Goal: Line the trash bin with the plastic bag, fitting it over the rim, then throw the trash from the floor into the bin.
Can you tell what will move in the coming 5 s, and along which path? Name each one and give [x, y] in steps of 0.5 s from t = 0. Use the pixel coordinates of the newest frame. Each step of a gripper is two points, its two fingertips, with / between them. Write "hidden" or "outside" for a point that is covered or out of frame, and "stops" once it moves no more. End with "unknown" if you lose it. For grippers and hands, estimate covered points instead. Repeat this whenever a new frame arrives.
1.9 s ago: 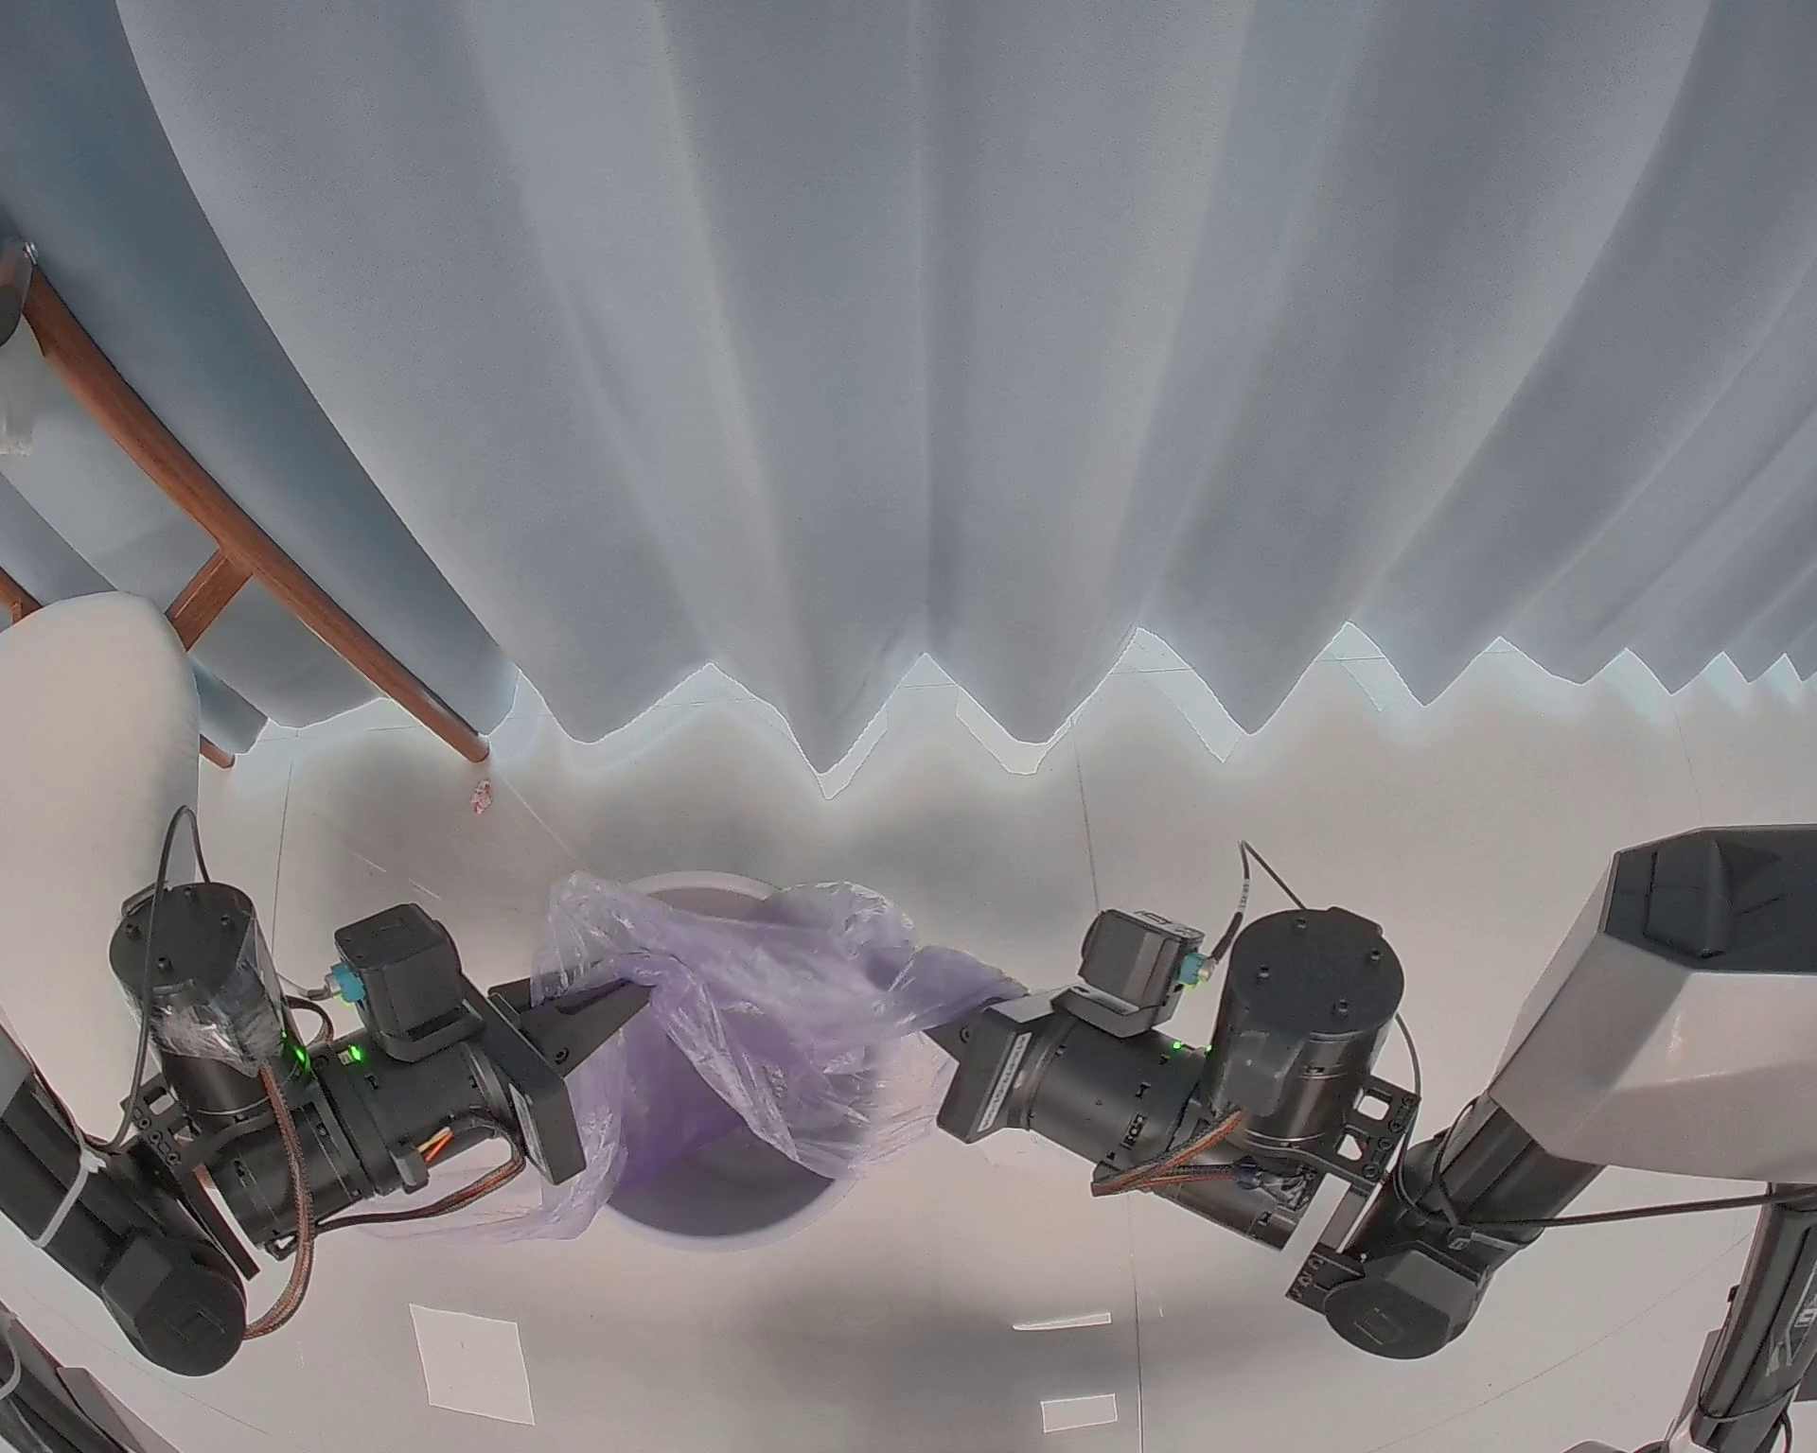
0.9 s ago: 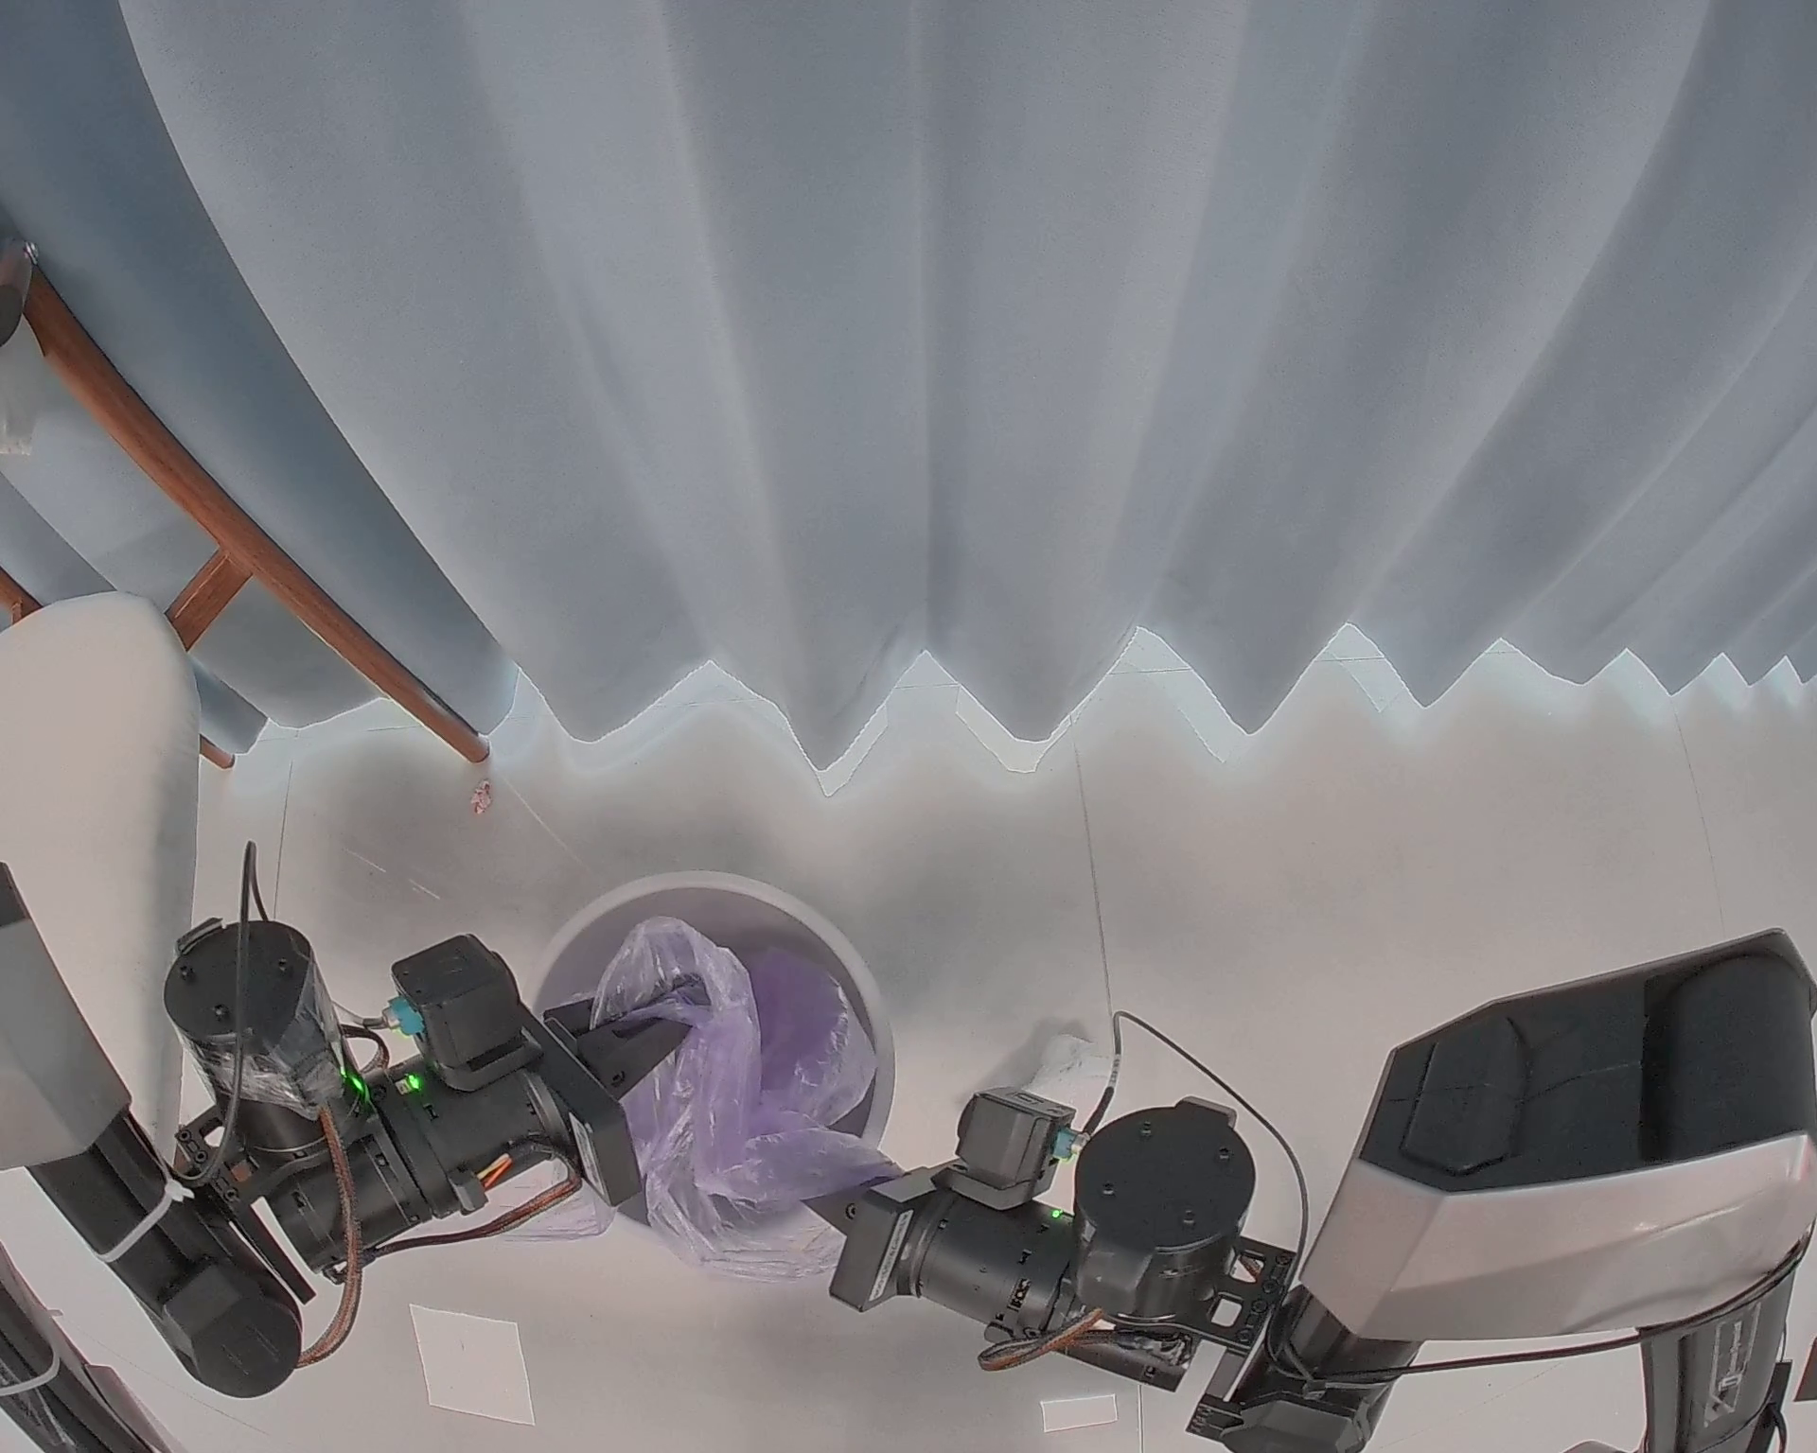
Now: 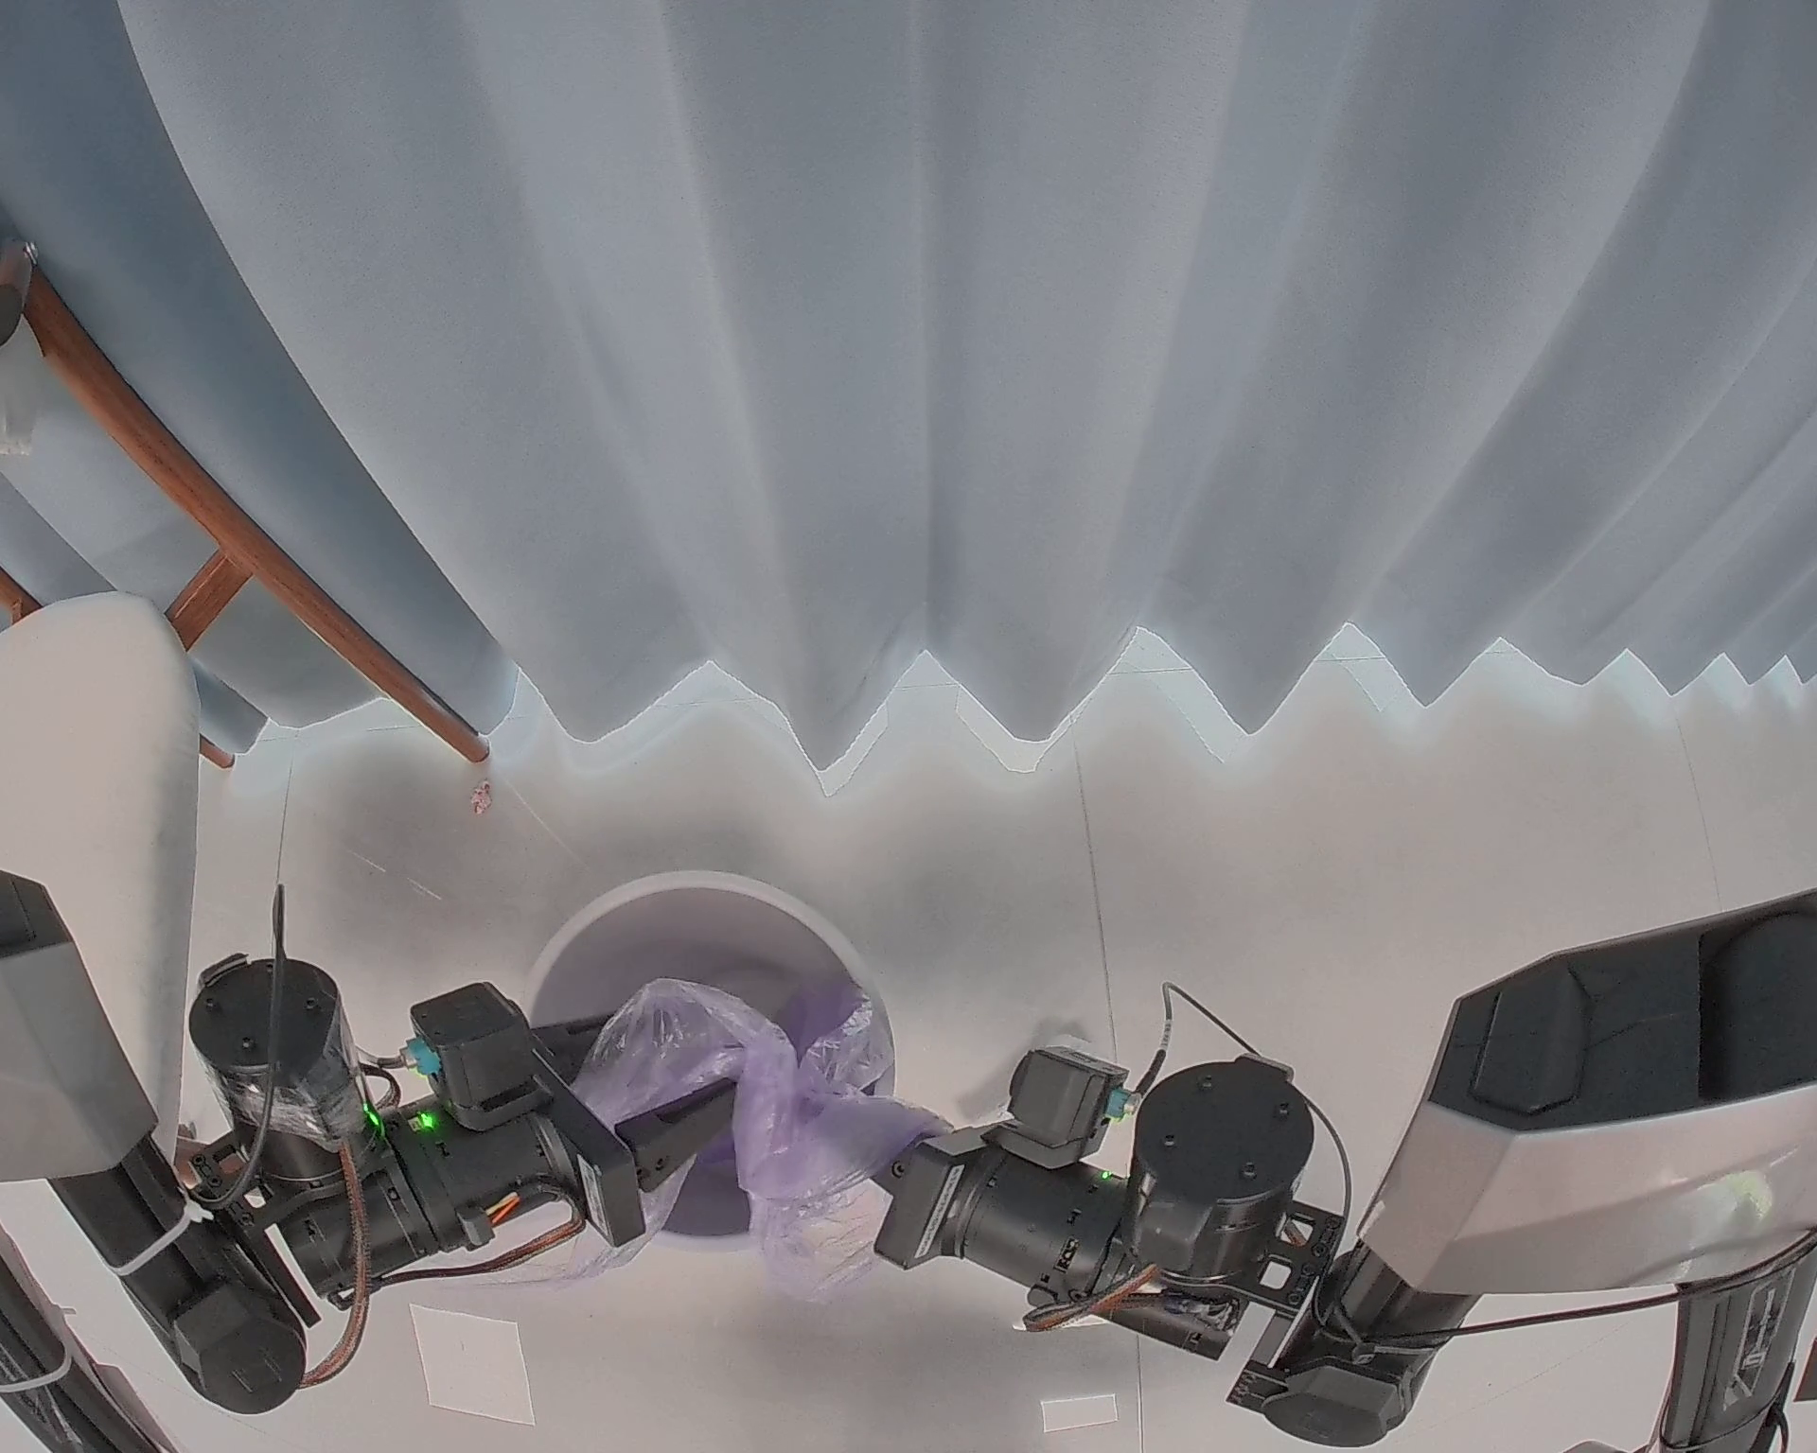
purple plastic bag: [761, 1127] [744, 1093] [749, 1100] [769, 1103] [801, 1098] [811, 1090] [812, 1086] [794, 1088] [765, 1110] [738, 1133] [715, 1142]
robot's left gripper: [668, 1012]/[751, 1078] [569, 916]/[709, 1028] [529, 910]/[652, 1002] [519, 952]/[636, 1043] [537, 979]/[650, 1083] [577, 1032]/[690, 1157] [591, 1058]/[700, 1185] [643, 1119]/[648, 1126] [609, 1096]/[615, 1102] [584, 1063]/[589, 1069] [570, 1059]/[575, 1064]
robot's right gripper: [815, 1110]/[821, 1109] [897, 1023]/[903, 1023] [933, 987]/[938, 988] [976, 923]/[981, 925] [1029, 843]/[1033, 846] [1046, 830]/[1050, 833] [1059, 814]/[1063, 817] [1026, 849]/[1030, 851] [924, 1038]/[929, 1039] [907, 1115]/[913, 1115] [910, 1109]/[916, 1109]

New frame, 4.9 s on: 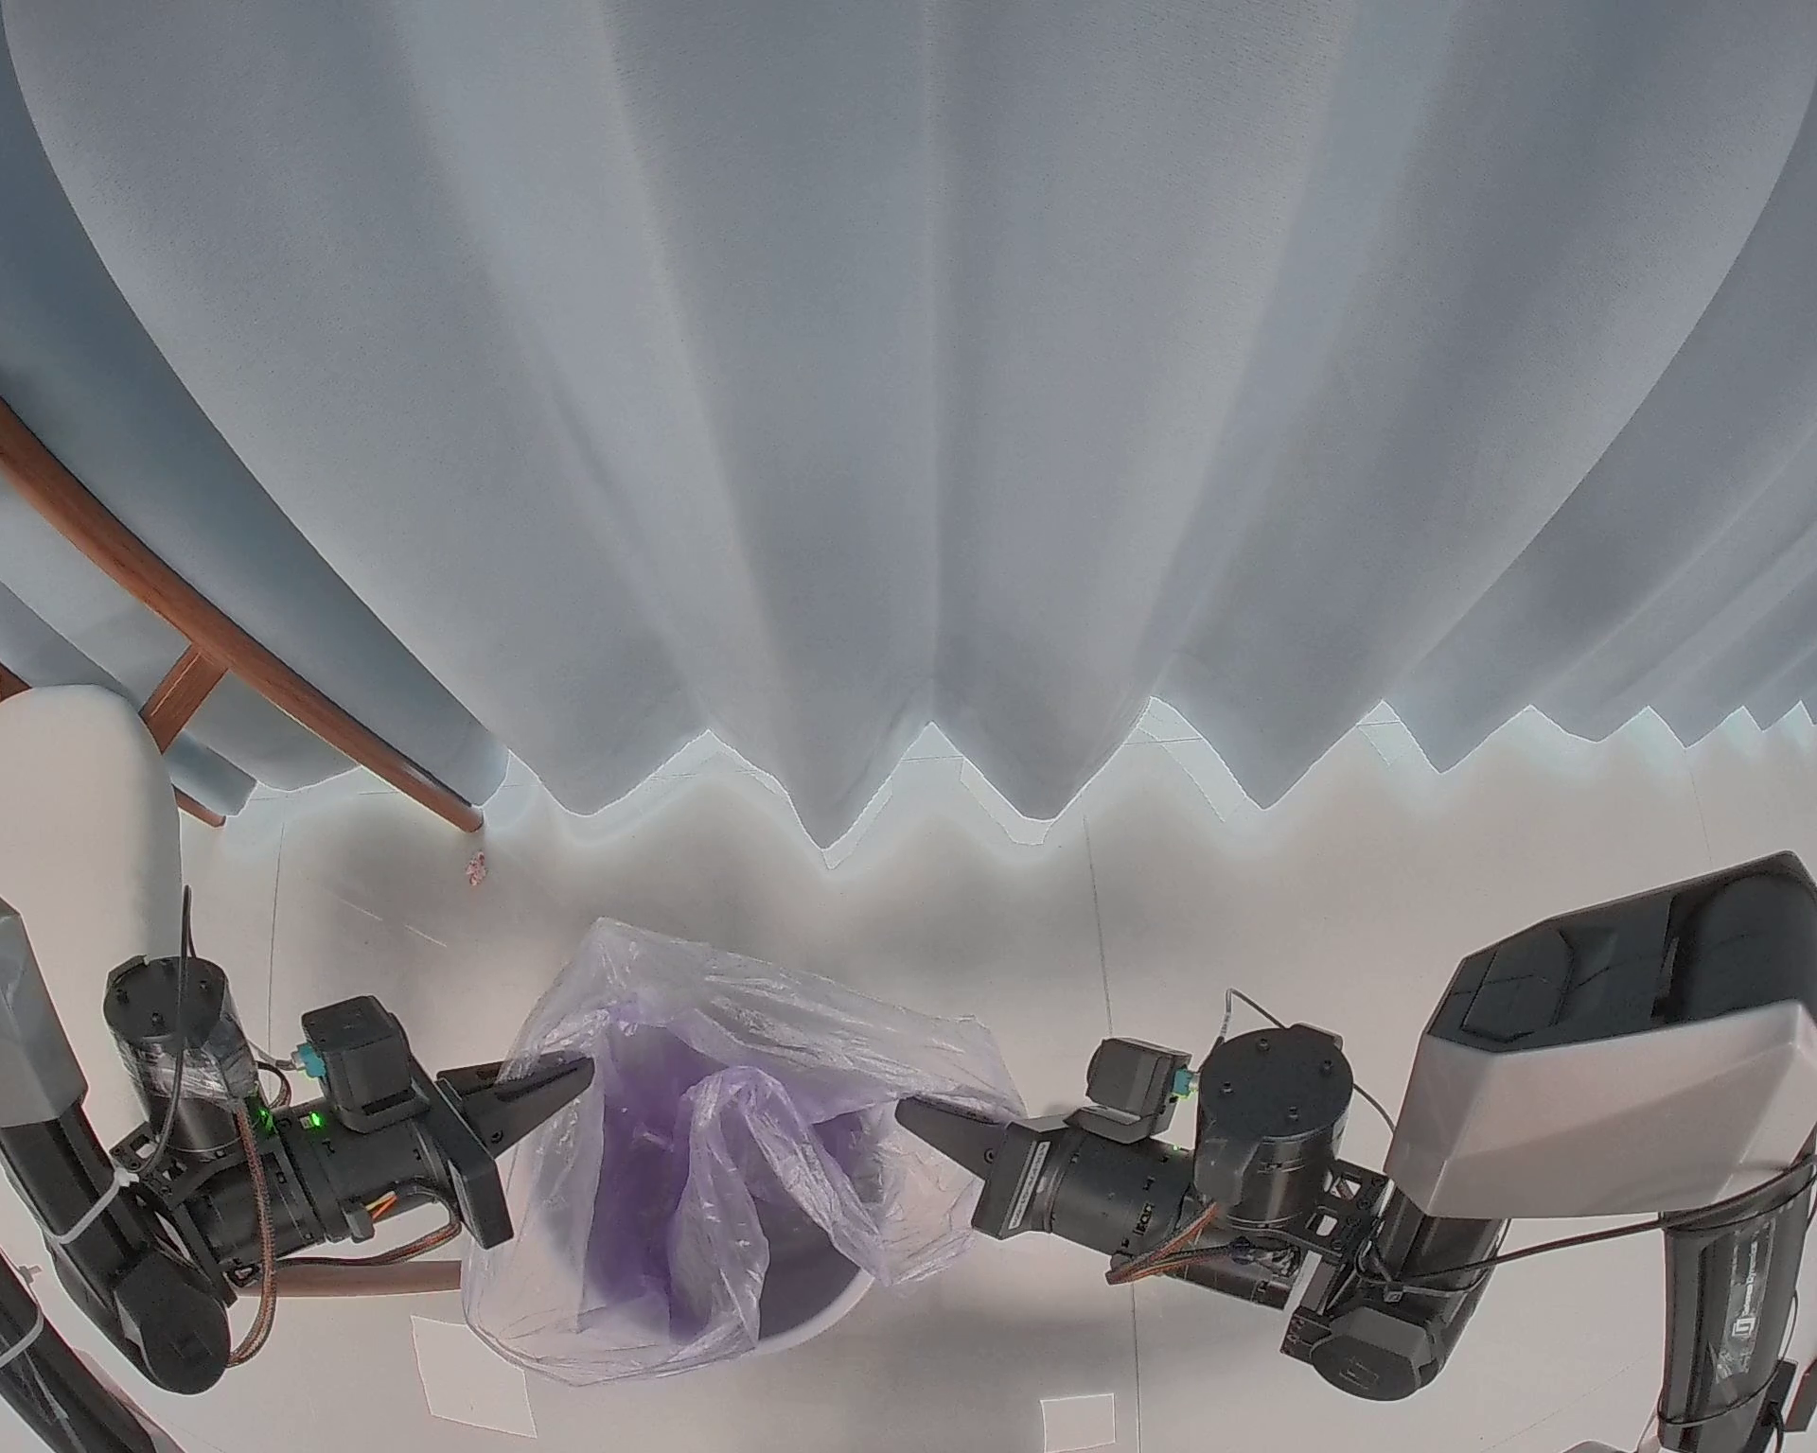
purple plastic bag: [718, 1147] [704, 1124] [693, 1115] [704, 1076] [704, 1038] [704, 1023] [711, 1017] [720, 999] [716, 1013] [702, 1061] [707, 1073]
robot's left gripper: [580, 1065]/[585, 1071] [546, 1025]/[552, 1029] [524, 996]/[529, 999] [561, 924]/[565, 928] [623, 889]/[628, 891] [631, 943]/[635, 945] [617, 978]/[622, 979] [592, 963]/[597, 964] [597, 977]/[602, 979] [619, 1004]/[623, 1007] [624, 1006]/[629, 1008]
robot's right gripper: [910, 1113]/[916, 1113] [906, 1098]/[912, 1097] [907, 1103]/[913, 1101] [919, 1092]/[925, 1090] [881, 1070]/[888, 1069] [798, 1005]/[805, 1004] [881, 857]/[887, 858] [906, 787]/[916, 789] [887, 892]/[986, 909] [827, 1099]/[931, 1085] [762, 1058]/[870, 1064]

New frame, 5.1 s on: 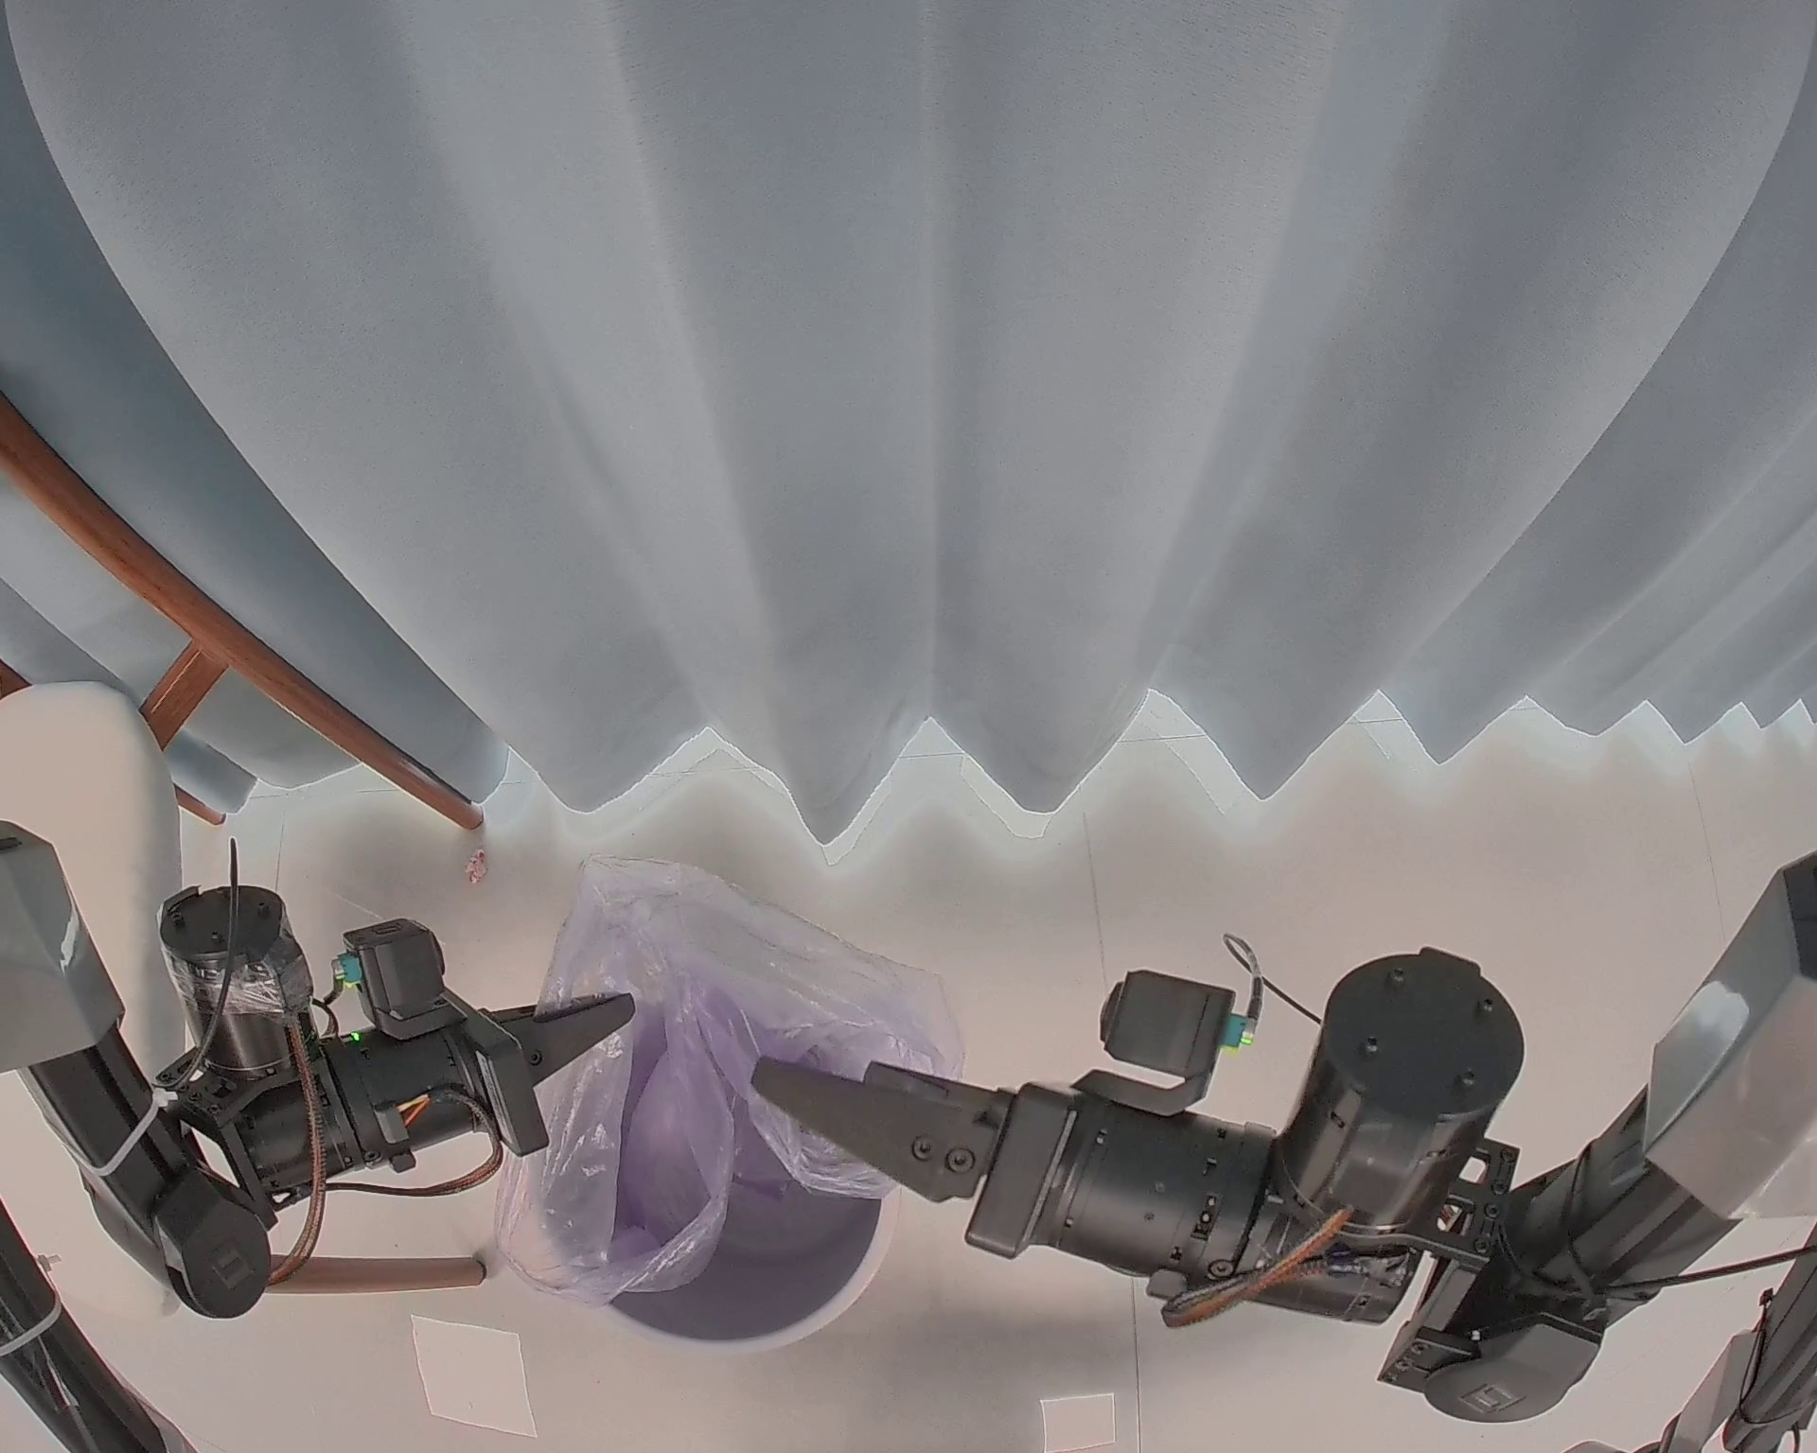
purple plastic bag: [710, 1073] [727, 1061] [739, 1057] [748, 1051] [740, 1041] [738, 1039] [738, 1039] [738, 1040] [744, 1037] [729, 1012] [676, 963]
robot's left gripper: [622, 1004]/[627, 1006] [608, 977]/[612, 980] [605, 967]/[610, 970] [602, 963]/[607, 966] [596, 956]/[601, 959] [594, 954]/[599, 957] [600, 959]/[605, 962] [598, 959]/[603, 961] [588, 948]/[592, 951] [493, 967]/[498, 968] [402, 1011]/[406, 1012]
robot's right gripper: [769, 1092]/[878, 1094] [706, 1156]/[822, 1155] [670, 1252]/[788, 1246] [800, 1112]/[904, 1130] [960, 918]/[1044, 959] [860, 1073]/[958, 1089] [773, 1063]/[883, 1090] [708, 1008]/[826, 1048] [772, 1072]/[778, 1074] [895, 1094]/[902, 1096] [881, 835]/[888, 838]

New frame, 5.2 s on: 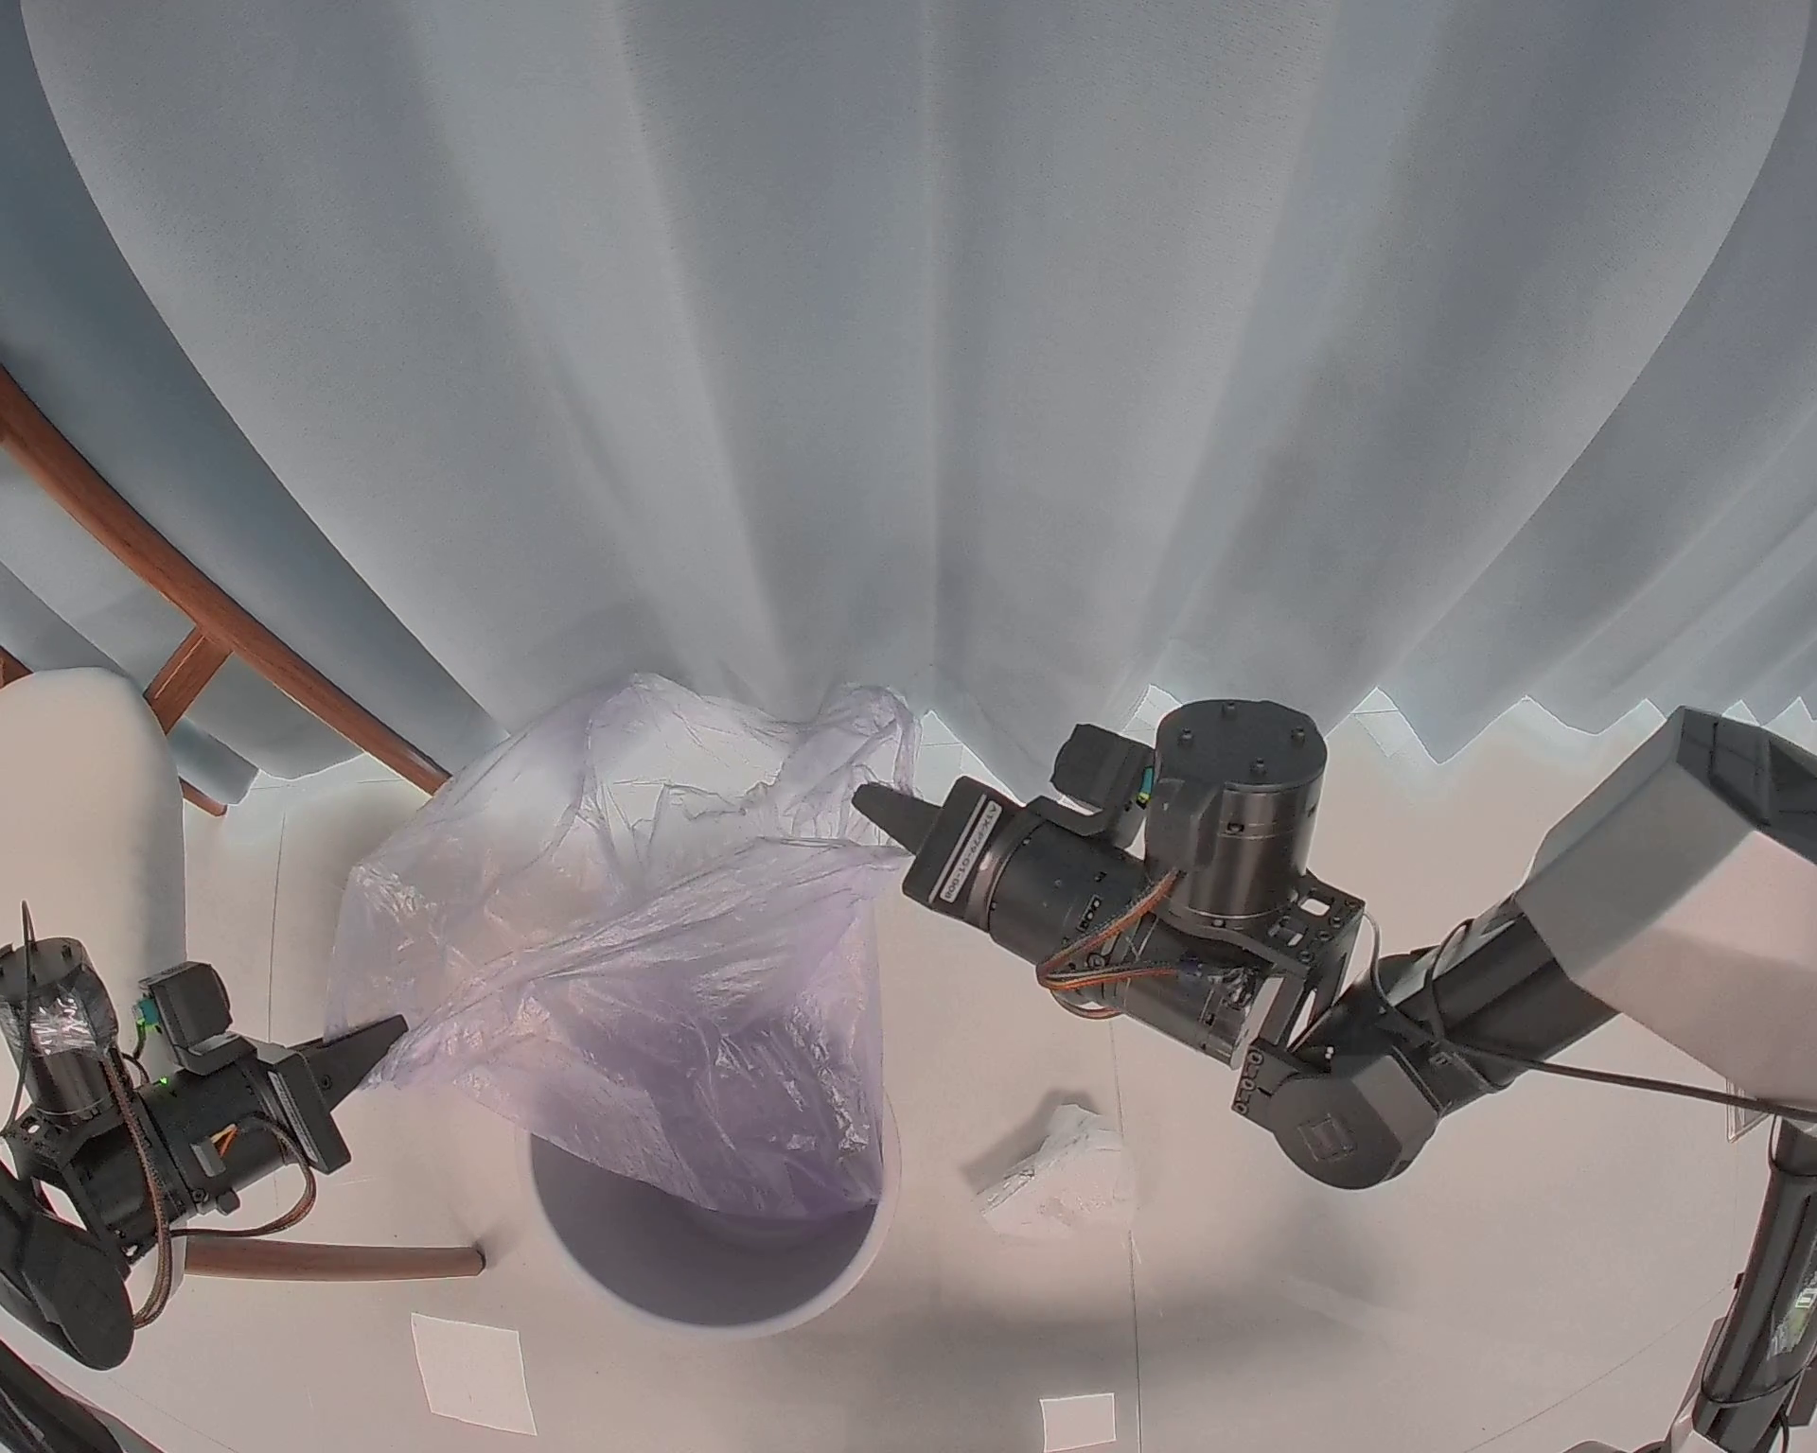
purple plastic bag: [659, 942] [670, 990] [684, 996] [704, 998] [714, 1007] [707, 1022] [705, 1032] [709, 1043] [711, 1050] [712, 1055] [712, 991]
robot's left gripper: [397, 1030]/[401, 1031] [413, 1083]/[418, 1083] [438, 1104]/[442, 1105] [455, 1120]/[460, 1122] [466, 1134]/[471, 1135] [439, 1128]/[445, 1130] [442, 1142]/[448, 1144] [447, 1166]/[452, 1168] [432, 1178]/[463, 1189] [393, 1155]/[499, 1196] [398, 1160]/[502, 1199]
robot's right gripper: [868, 809]/[874, 812] [912, 948]/[918, 950] [942, 1004]/[948, 1006] [1002, 1014]/[1008, 1016] [1018, 1066]/[1023, 1067] [996, 1075]/[1001, 1076] [977, 1117]/[983, 1118] [977, 1125]/[983, 1126] [982, 1132]/[991, 1133] [951, 1075]/[1046, 1106] [959, 1060]/[1053, 1093]

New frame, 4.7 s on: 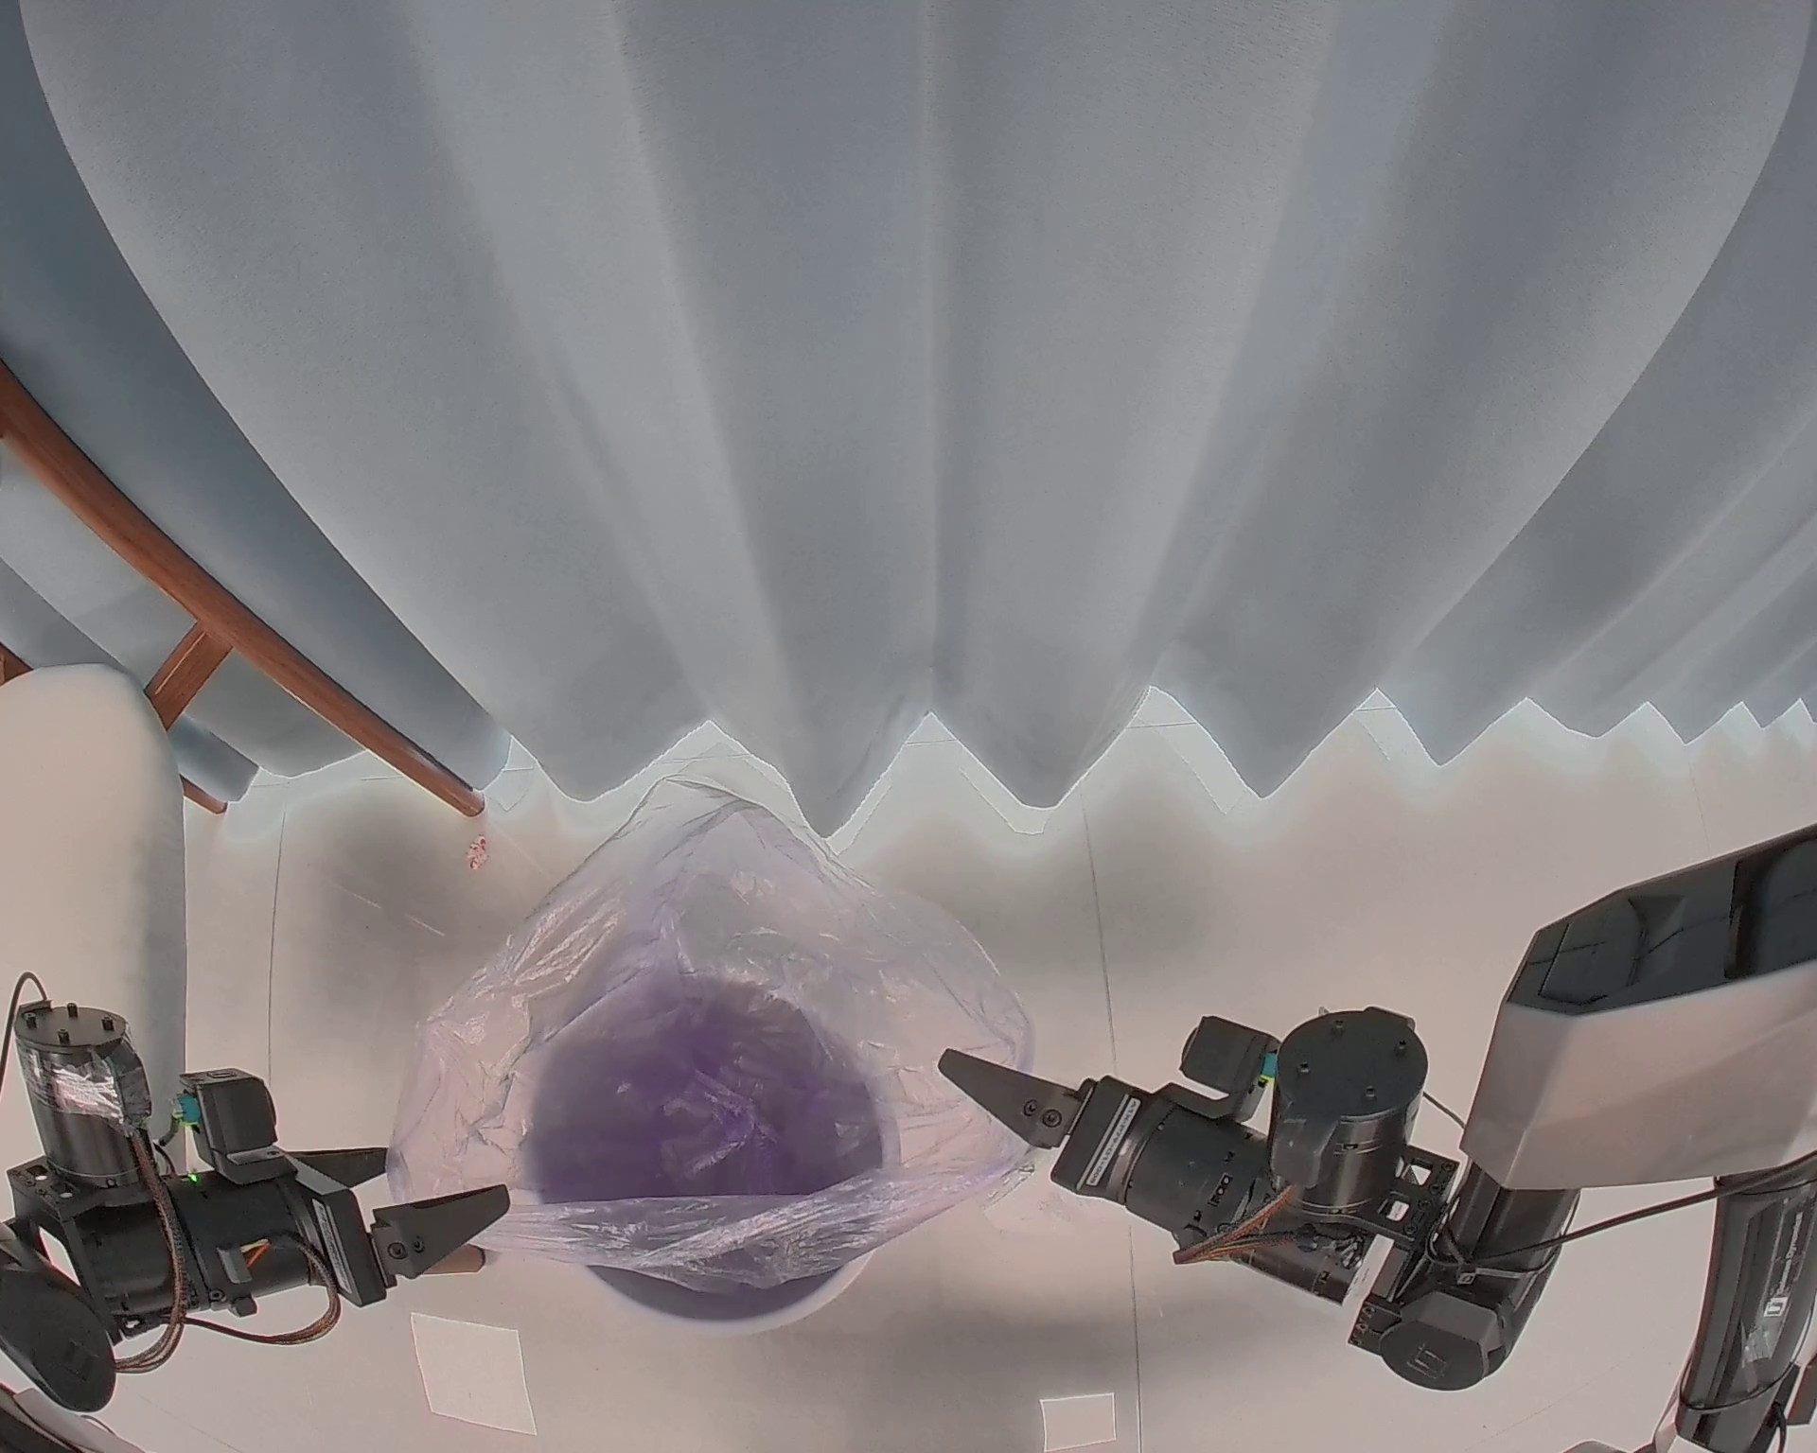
purple plastic bag: [713, 1053] [711, 950] [710, 868] [712, 866] [711, 870] [708, 876] [705, 883] [696, 909] [678, 930] stops
robot's left gripper: [397, 1158]/[502, 1198] [396, 1155]/[500, 1195] [454, 1133]/[525, 1085] [553, 1099]/[629, 1015] [541, 1085]/[606, 982] [525, 1073]/[589, 969] [548, 1083]/[552, 1079] [528, 1176]/[532, 1173] [517, 1223]/[521, 1220] stops
robot's right gripper: [955, 1069]/[1049, 1101] [965, 1047]/[1059, 1079] [1016, 957]/[1097, 1001] [1063, 931]/[1139, 978] [1072, 939]/[1149, 985] [1071, 948]/[1148, 993] [1068, 958]/[1147, 1002] [1044, 1012]/[1129, 1047] [916, 1176]/[1018, 1172] [801, 1038]/[916, 1078] [752, 997]/[875, 1049]

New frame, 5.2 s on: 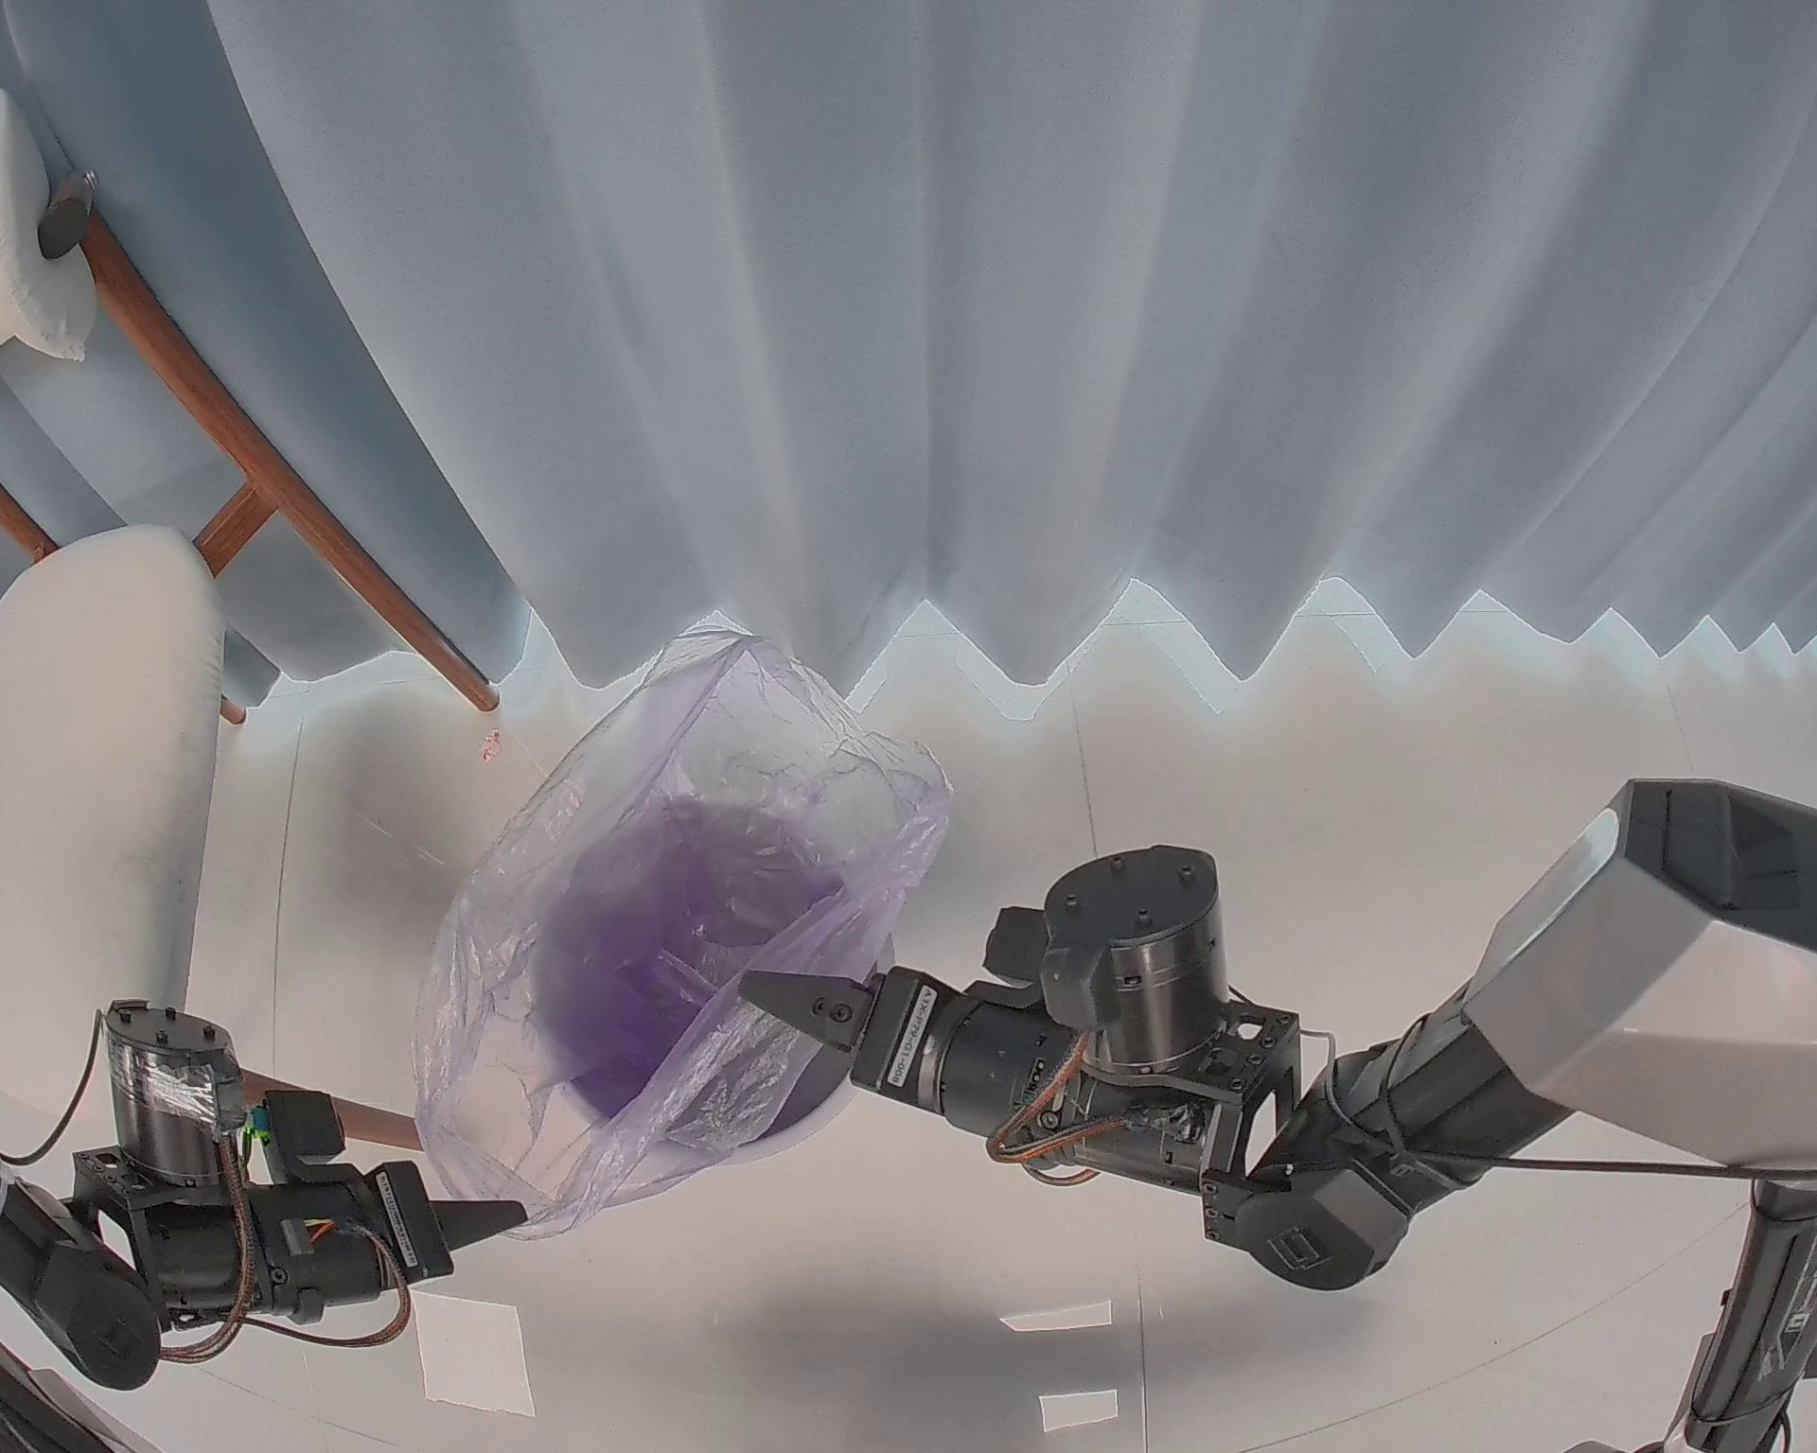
purple plastic bag: [673, 931] [687, 936] [724, 965] [741, 1039] [762, 1076] [766, 1050] [749, 1007] stops
robot's left gripper: [518, 1217]/[522, 1215] [516, 1229]/[520, 1228] [512, 1241]/[517, 1241] [506, 1279]/[511, 1280] [497, 1296]/[502, 1297] [506, 1209]/[512, 1209] [509, 1197]/[515, 1197] [499, 1196]/[505, 1196] [444, 1178]/[557, 1172] [453, 1247]/[576, 1244] [455, 1216]/[556, 1266]
robot's right gripper: [754, 993]/[875, 1045] [828, 1039]/[835, 1041] [882, 1153]/[888, 1153] [894, 1248]/[901, 1248] [914, 1259]/[920, 1258] [910, 1206]/[916, 1205] [890, 1143]/[897, 1143] [881, 1120]/[888, 1120] [837, 1220]/[947, 1200] [856, 1276]/[963, 1251] [908, 1238]/[1008, 1221]

